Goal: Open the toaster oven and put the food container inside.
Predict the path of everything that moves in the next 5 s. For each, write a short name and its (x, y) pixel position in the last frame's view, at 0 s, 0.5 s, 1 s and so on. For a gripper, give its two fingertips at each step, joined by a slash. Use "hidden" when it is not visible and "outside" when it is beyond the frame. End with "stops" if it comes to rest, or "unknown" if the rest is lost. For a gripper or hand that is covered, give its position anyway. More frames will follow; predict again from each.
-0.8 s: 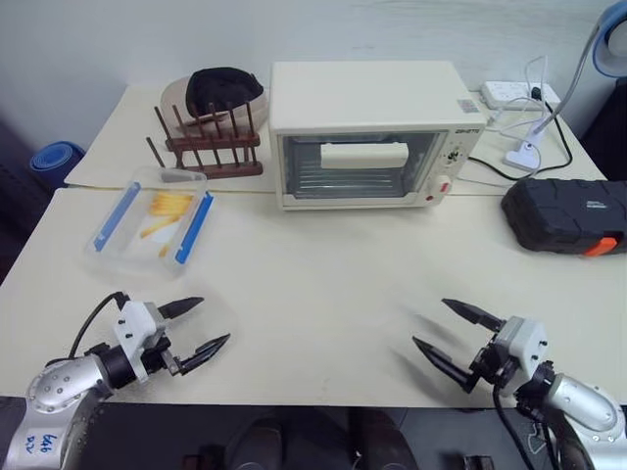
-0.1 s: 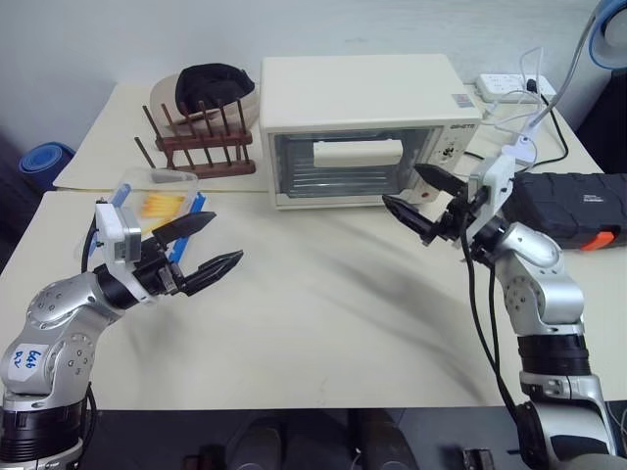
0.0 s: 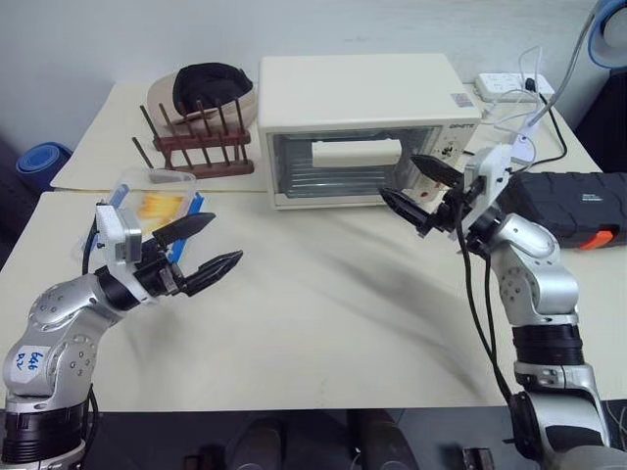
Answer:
toaster oven glass door: (347, 164) (340, 161) (337, 160) (344, 181) (347, 214) (345, 233) (350, 242) stops
left gripper: (216, 214)/(243, 252) (220, 208)/(242, 236) (225, 206)/(246, 232) (227, 195)/(249, 219) (263, 178)/(272, 186) (281, 235)/(290, 248) (151, 285)/(183, 289) (103, 260)/(124, 263) (118, 224)/(123, 232) (106, 234)/(113, 244) (118, 261)/(123, 269)
right gripper: (410, 157)/(378, 189) (400, 175)/(371, 211) (391, 175)/(361, 210) (390, 183)/(356, 218) (399, 223)/(370, 264) (455, 242)/(423, 284) (430, 242)/(406, 294) (395, 240)/(378, 296) (394, 241)/(377, 295) (395, 241)/(376, 292) (390, 237)/(369, 291)

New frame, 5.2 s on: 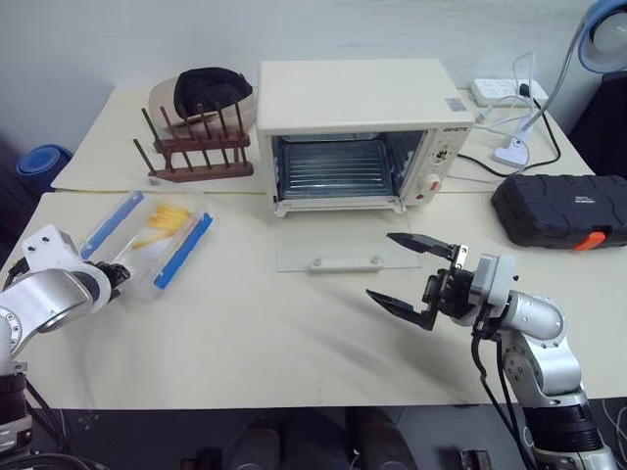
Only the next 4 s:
clear food container with blue clips and fries: (147, 241) (136, 226) (242, 228) (336, 220) (342, 226) (345, 221) (343, 177) (337, 161) (331, 161)
left gripper: (124, 267)/(129, 274) (94, 239)/(100, 244) (191, 227)/(197, 235) (283, 213)/(288, 221) (301, 230)/(303, 236) (318, 264)/(320, 269) (312, 209)/(316, 212) (293, 210)/(302, 226) (254, 239)/(260, 279)
right gripper: (386, 234)/(365, 290) (393, 230)/(370, 283) (418, 240)/(390, 288) (437, 253)/(404, 298) (412, 261)/(392, 289) (382, 270)/(378, 277) (375, 213)/(373, 217) (383, 200)/(381, 204) (412, 249)/(410, 252)

